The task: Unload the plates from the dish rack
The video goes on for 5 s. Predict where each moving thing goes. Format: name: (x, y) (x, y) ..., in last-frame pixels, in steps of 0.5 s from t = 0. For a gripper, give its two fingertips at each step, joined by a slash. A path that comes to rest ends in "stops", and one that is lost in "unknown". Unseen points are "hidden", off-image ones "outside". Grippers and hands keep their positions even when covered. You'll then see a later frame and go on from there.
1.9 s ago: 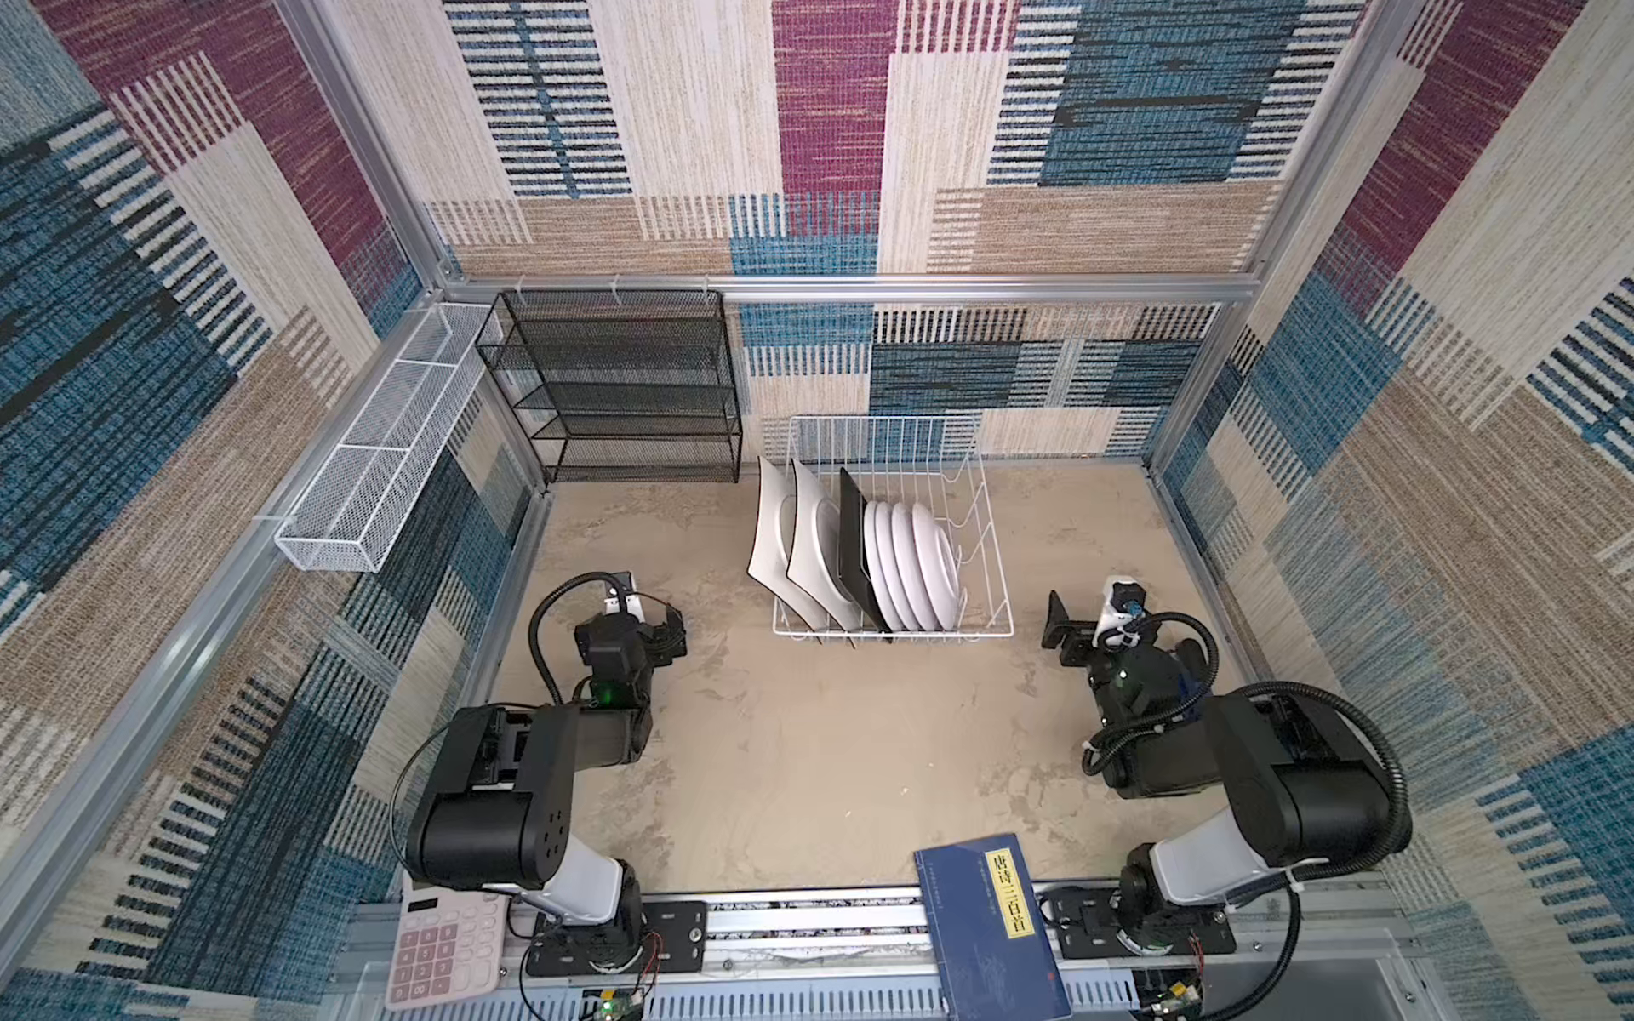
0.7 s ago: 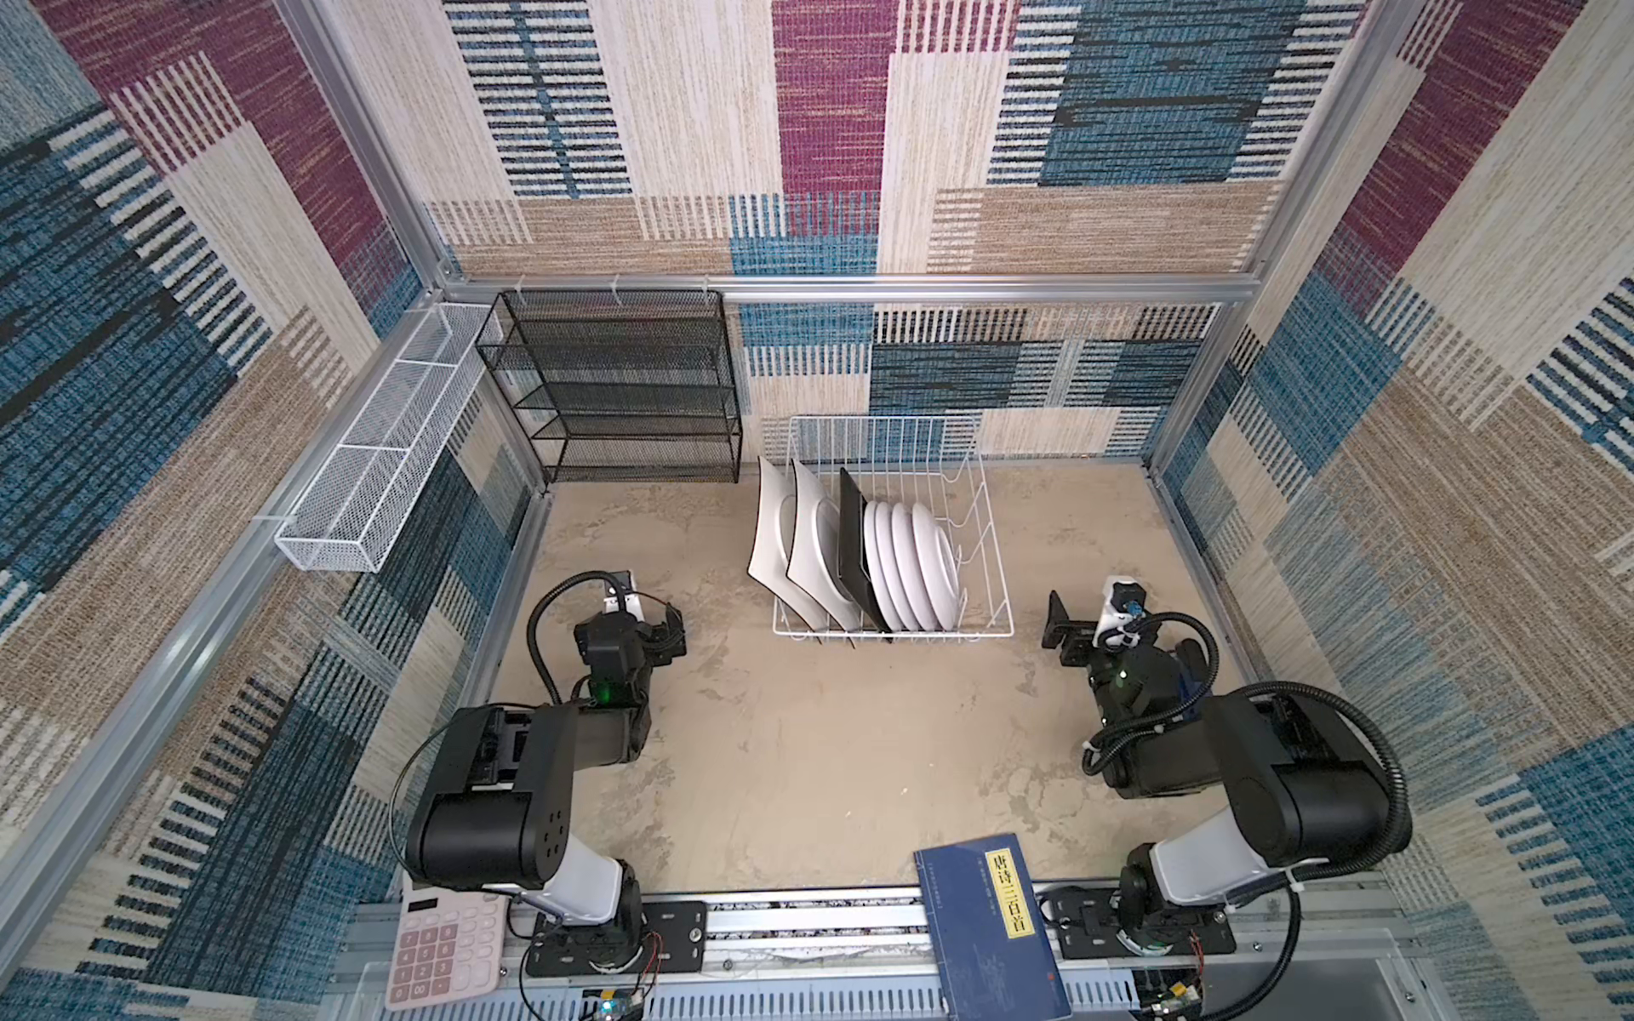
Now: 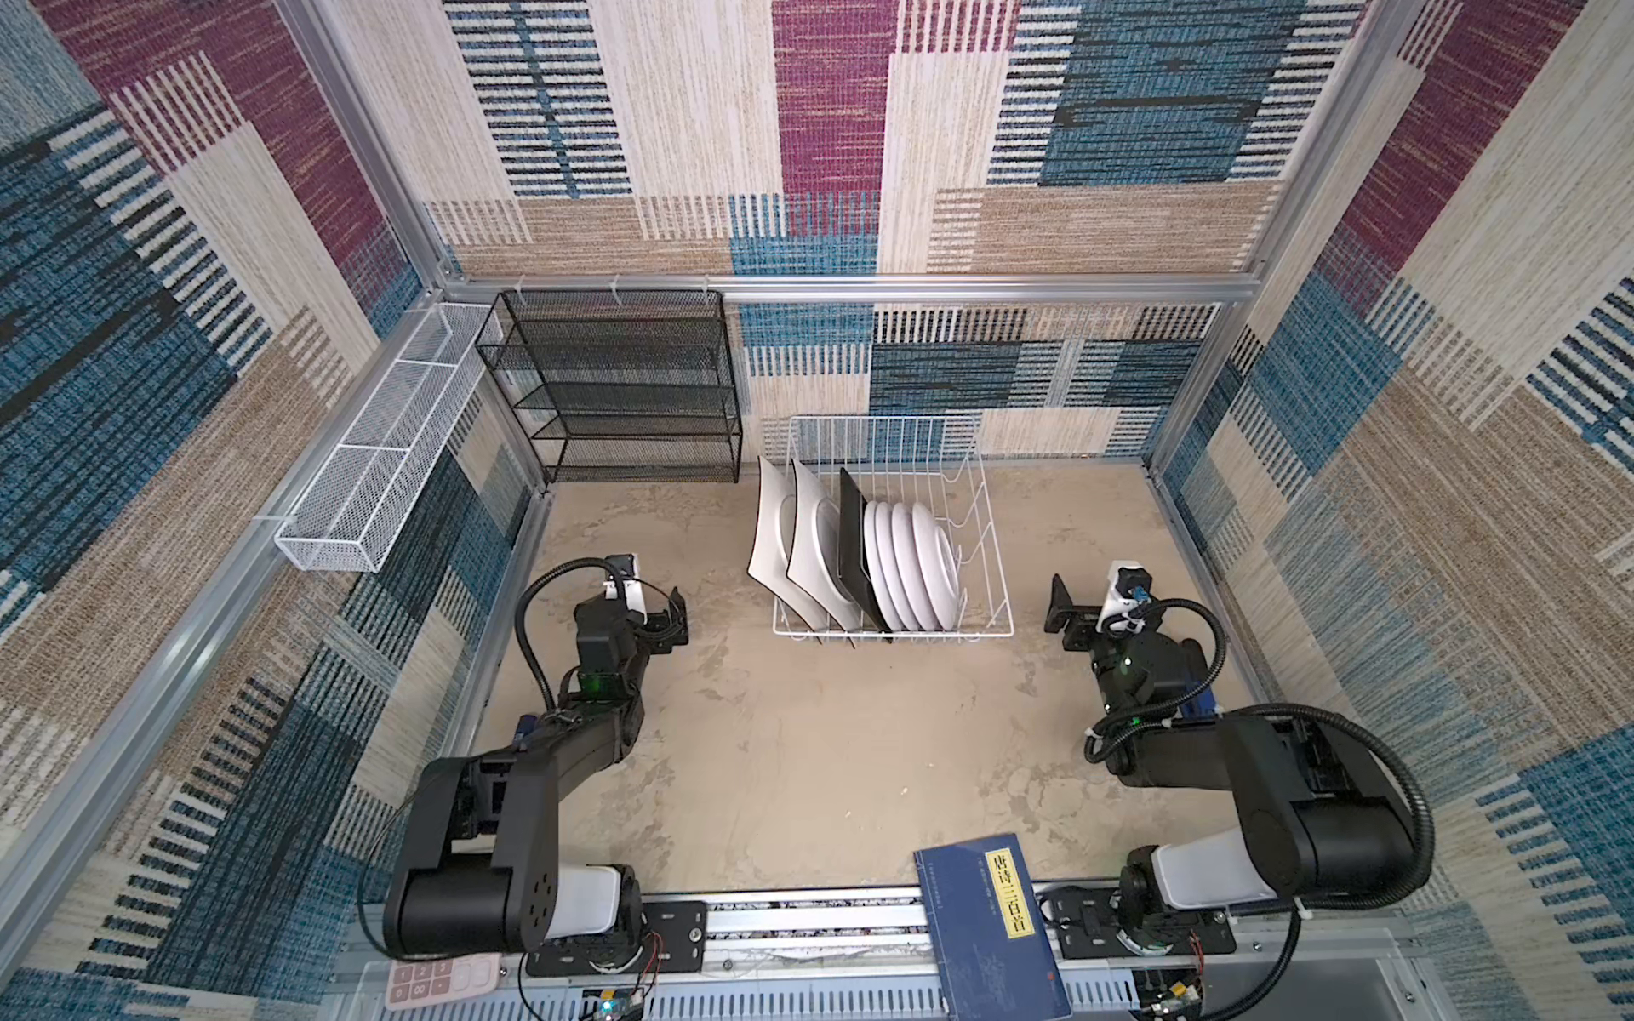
robot's left gripper: (608, 597)/(674, 594) (589, 535)/(662, 531) (626, 513)/(697, 509) (717, 526)/(776, 521) (741, 521)/(782, 515) (758, 526)/(786, 521) (766, 534)/(790, 530) (772, 542)/(793, 538) (787, 543)/(795, 541) stops
robot's right gripper: (1058, 579)/(1125, 582) (1070, 531)/(1141, 535) (1041, 520)/(1103, 511) (1015, 535)/(1067, 516) (996, 557)/(1037, 527) (986, 566)/(1025, 535) stops

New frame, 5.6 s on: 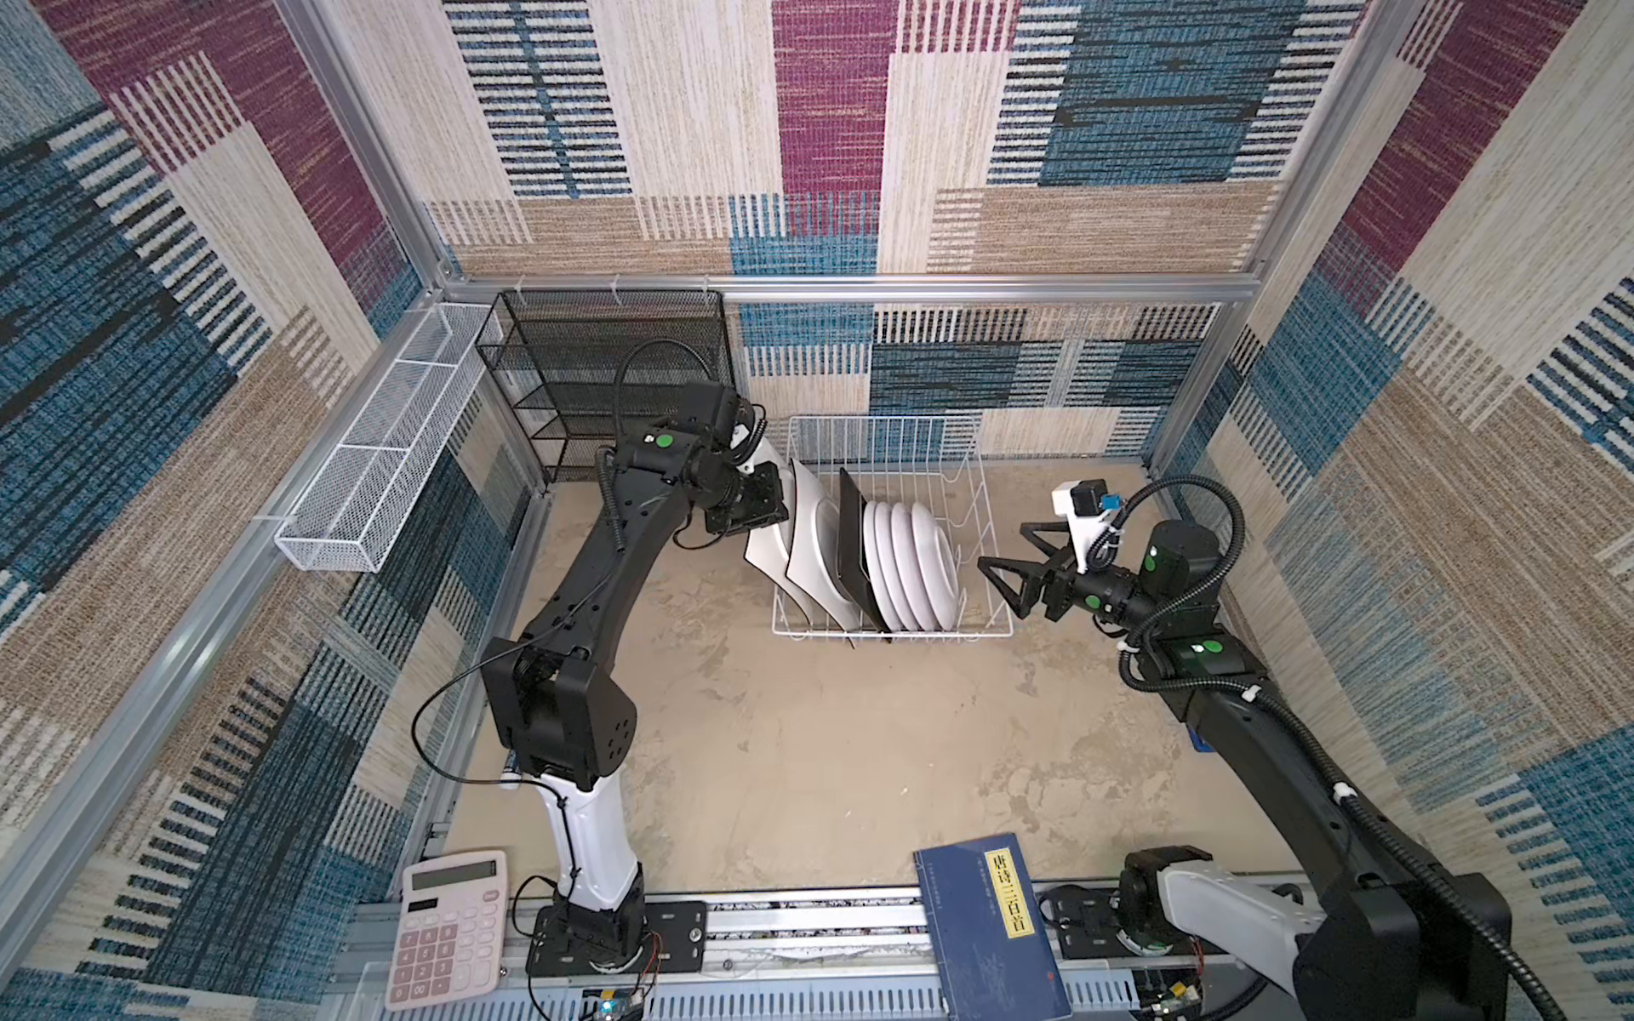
white square plate: (774, 528) (751, 521) (725, 495) (730, 465) (766, 459) (830, 472) (868, 488) (882, 491) (885, 493) (888, 491) (916, 482)
robot's left gripper: (777, 517)/(785, 515) (750, 510)/(757, 508) (727, 489)/(735, 488) (730, 481)/(739, 481) (756, 493)/(764, 499) (805, 509)/(808, 517) (849, 518)/(849, 526) (864, 520)/(864, 527) (866, 520)/(864, 527) (865, 506)/(863, 538) (823, 485)/(849, 550)
robot's right gripper: (980, 561)/(1020, 529) (980, 559)/(1020, 528) (977, 558)/(1016, 528) (976, 548)/(1014, 521) (982, 502)/(1014, 492) (980, 467)/(1000, 476) (954, 479)/(972, 495) (935, 497)/(947, 511) (931, 503)/(935, 510) (933, 504)/(935, 509) (966, 482)/(968, 486)

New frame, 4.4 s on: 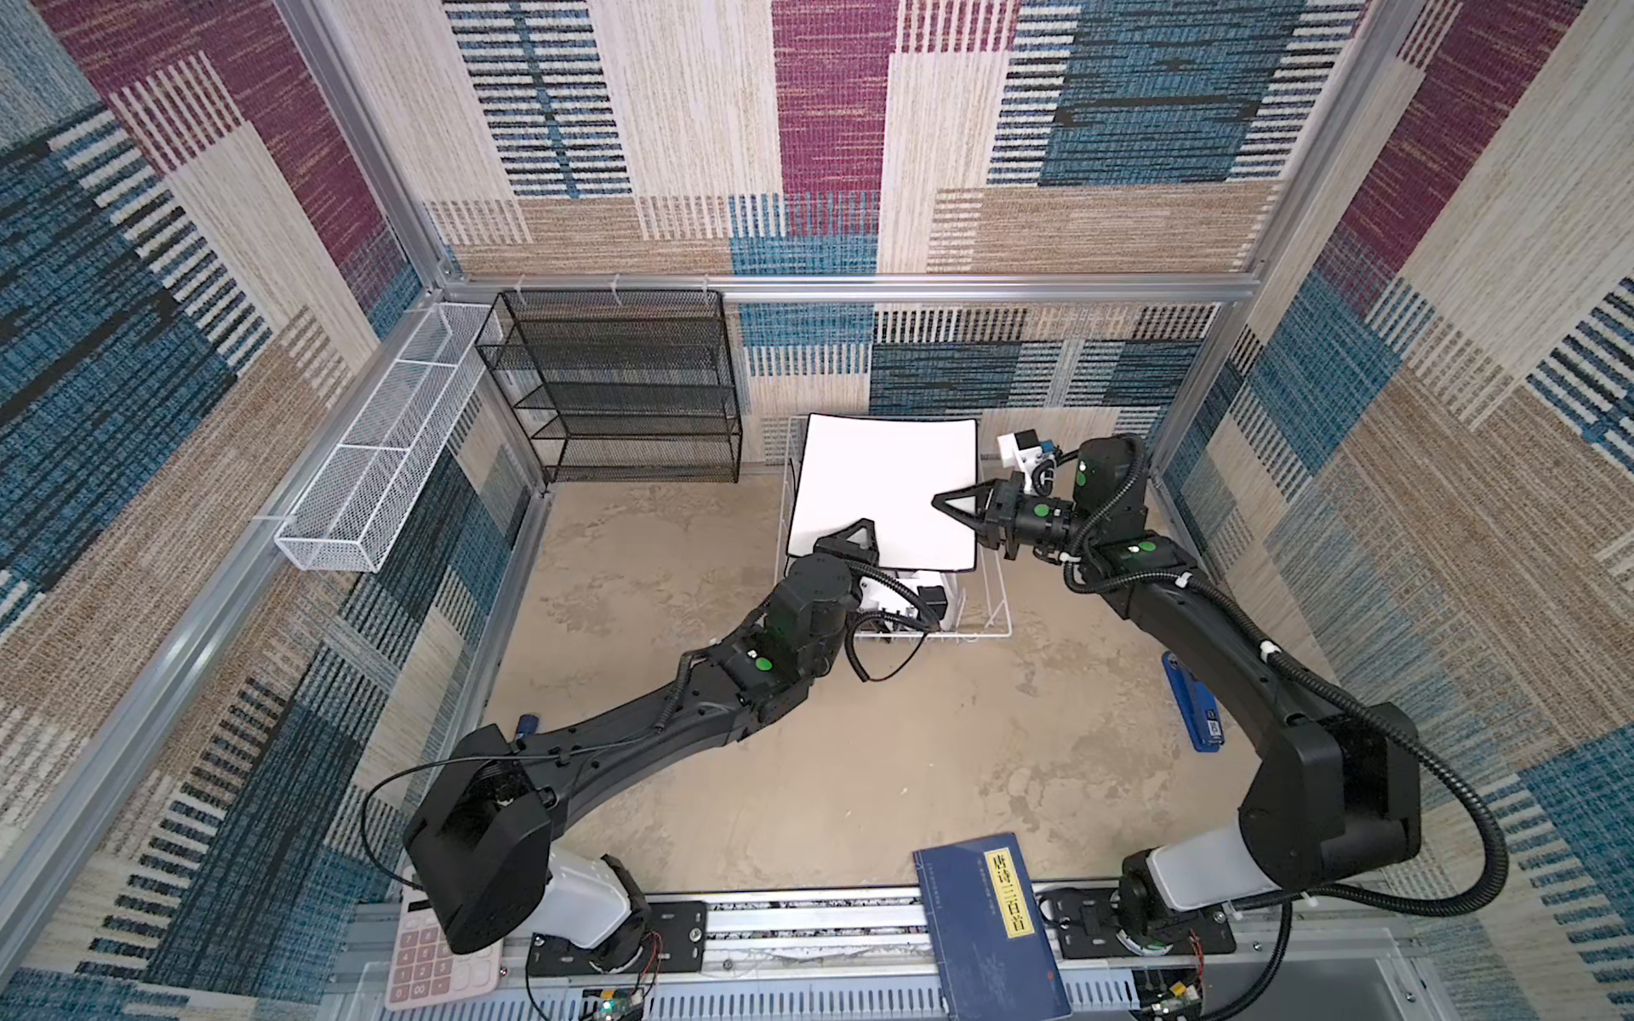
white square plate: (883, 493) (909, 485) (939, 471) (931, 479) (921, 482) (925, 476) (906, 469) (808, 459) (708, 463) (671, 518) (677, 550)
robot's left gripper: (866, 518)/(864, 529) (834, 487)/(851, 549) (783, 431)/(856, 491) (785, 448)/(848, 453) (854, 489)/(890, 484) (880, 494)/(881, 493) (867, 489)/(871, 488) (783, 469)/(789, 467) (660, 478)/(668, 478) (636, 521)/(644, 521) (647, 553)/(654, 552)
robot's right gripper: (934, 503)/(935, 508) (958, 488)/(959, 493) (982, 480)/(984, 484) (977, 485)/(978, 488) (969, 489)/(970, 492) (967, 489)/(968, 492) (966, 482)/(971, 491) (971, 479)/(997, 477) (927, 512)/(958, 488) (903, 530)/(935, 498) (901, 536)/(933, 505)

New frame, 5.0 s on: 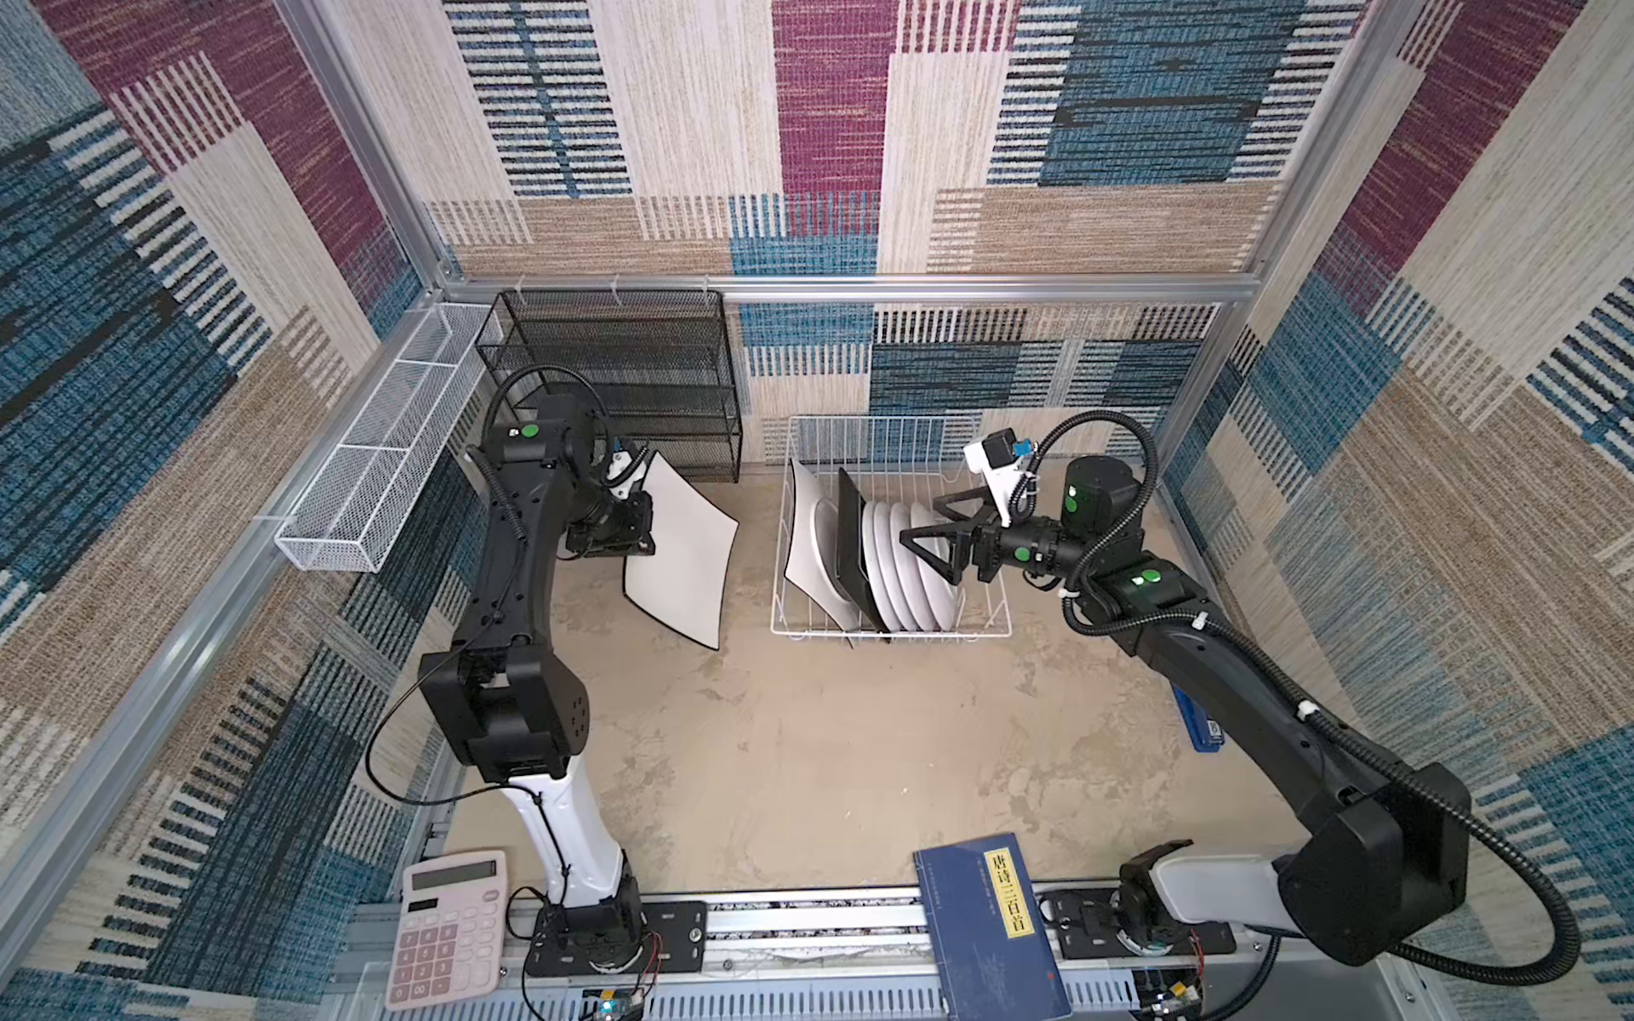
white square plate: (677, 549) (684, 561) (692, 571) (698, 577) (696, 587) stops
robot's left gripper: (646, 551)/(653, 550) (656, 571)/(661, 569) (654, 577)/(658, 574) (662, 592)/(667, 588) (653, 603)/(663, 596) (627, 617)/(651, 605) (610, 579)/(645, 565) (680, 527)/(723, 523) (743, 527)/(791, 529) (783, 534)/(827, 534) (795, 531)/(826, 530)
robot's right gripper: (901, 536)/(933, 505) (903, 538)/(934, 507) (906, 537)/(940, 505) (905, 538)/(939, 507) (904, 540)/(938, 509) (905, 537)/(939, 506) (915, 542)/(954, 512) (937, 540)/(984, 511) stops

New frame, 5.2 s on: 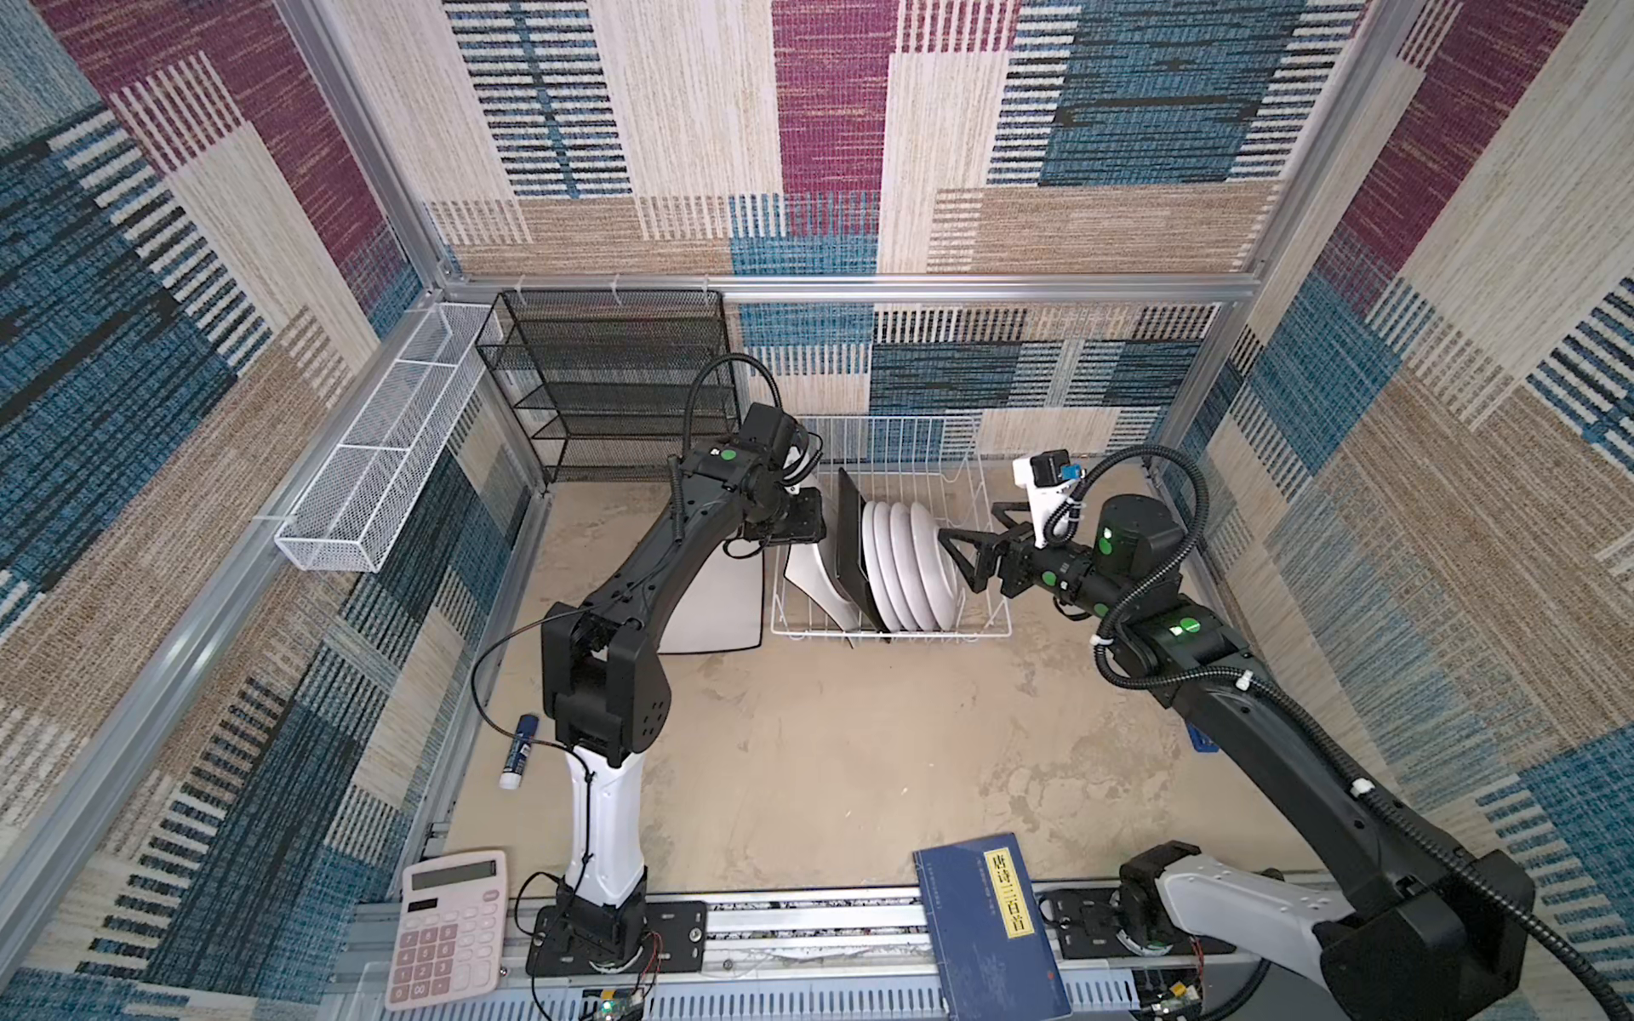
white square plate: (820, 546) (820, 546) (822, 544) (809, 530) (795, 517) (768, 498) (745, 489) (750, 496) (787, 508) (826, 515) (855, 513)
robot's left gripper: (799, 536)/(826, 534) (822, 535)/(829, 533) (823, 535)/(830, 532) (815, 519)/(822, 517) (800, 500)/(808, 498) (765, 487)/(773, 485) (743, 494)/(752, 495) (750, 506)/(759, 510) (794, 540)/(799, 549) (819, 540)/(821, 549) (847, 542)/(847, 550)
robot's right gripper: (941, 533)/(991, 509) (941, 537)/(991, 513) (941, 537)/(991, 513) (940, 536)/(990, 513) (940, 533)/(989, 511) (939, 533)/(989, 510) (935, 519)/(984, 499) (925, 507)/(969, 497) (941, 491)/(967, 497) (935, 487)/(954, 499) (926, 500)/(941, 516)

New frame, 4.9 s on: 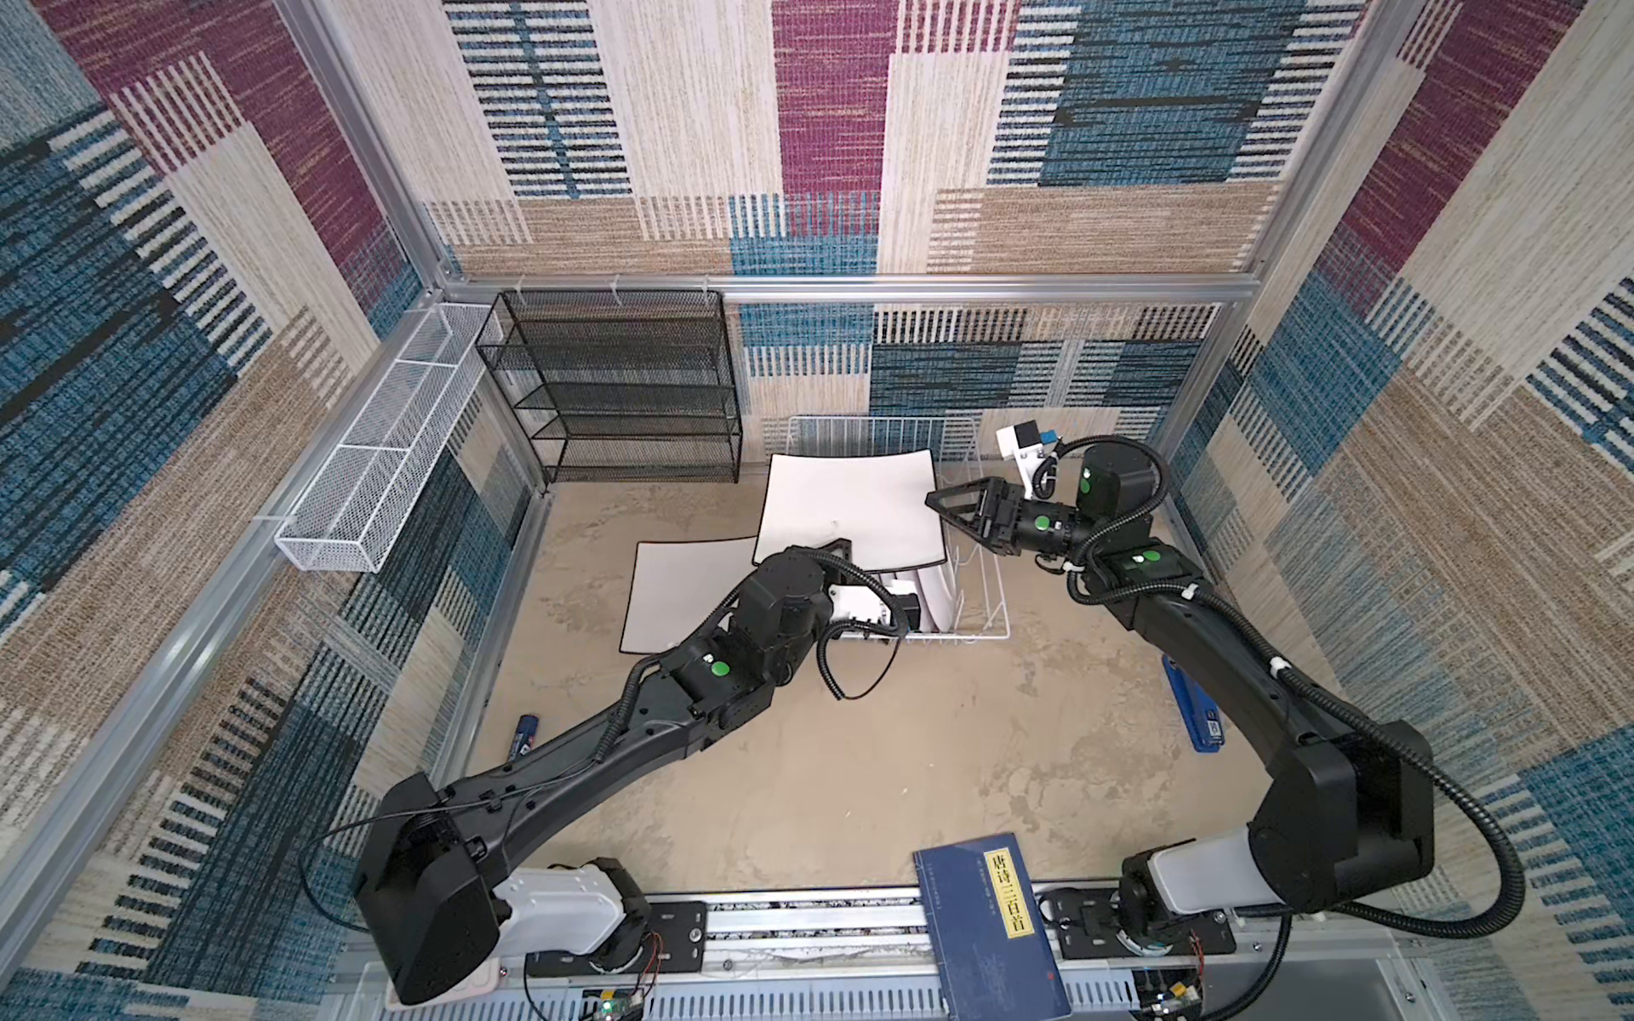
white square plate: (853, 513) (866, 516) (866, 511) (878, 495) (892, 476) (907, 457) (909, 458) (903, 476) (896, 490) stops
robot's left gripper: (844, 540)/(844, 548) (858, 544)/(858, 551) (860, 542)/(860, 549) (857, 536)/(856, 556) (833, 503)/(850, 556) (775, 483)/(830, 541) (719, 459)/(790, 473) (783, 487)/(818, 468) (835, 493)/(856, 475) (849, 492)/(861, 479) (853, 494)/(859, 487)
robot's right gripper: (928, 498)/(944, 514) (913, 513)/(923, 525) (913, 514)/(917, 523) (914, 514)/(916, 518) (939, 486)/(940, 490) (958, 466)/(960, 471) (959, 469)/(960, 473) (954, 484)/(955, 487) (948, 495)/(949, 499) stops

